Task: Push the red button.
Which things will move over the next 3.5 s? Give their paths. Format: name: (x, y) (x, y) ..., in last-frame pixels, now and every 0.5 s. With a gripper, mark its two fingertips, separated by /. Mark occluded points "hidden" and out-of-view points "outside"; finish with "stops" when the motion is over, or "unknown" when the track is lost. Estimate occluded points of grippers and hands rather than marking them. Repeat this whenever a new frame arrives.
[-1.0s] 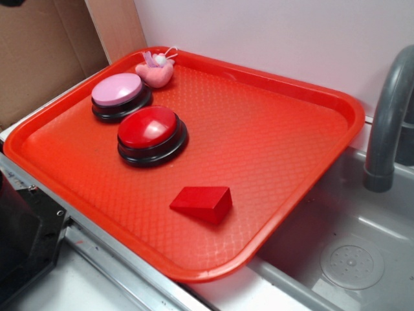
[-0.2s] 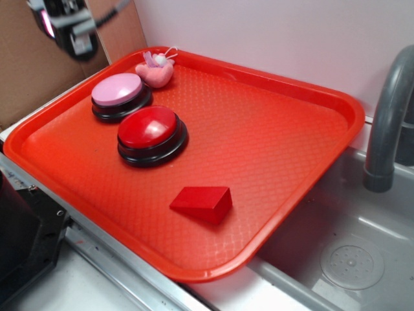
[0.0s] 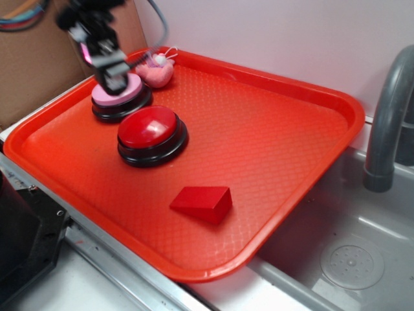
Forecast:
robot's right gripper: (101, 68)/(119, 87) (143, 106)/(166, 127) (141, 109)/(167, 130) (107, 40)/(129, 64) (61, 19)/(78, 42) (44, 5)/(59, 24) (38, 0)/(64, 12) outside

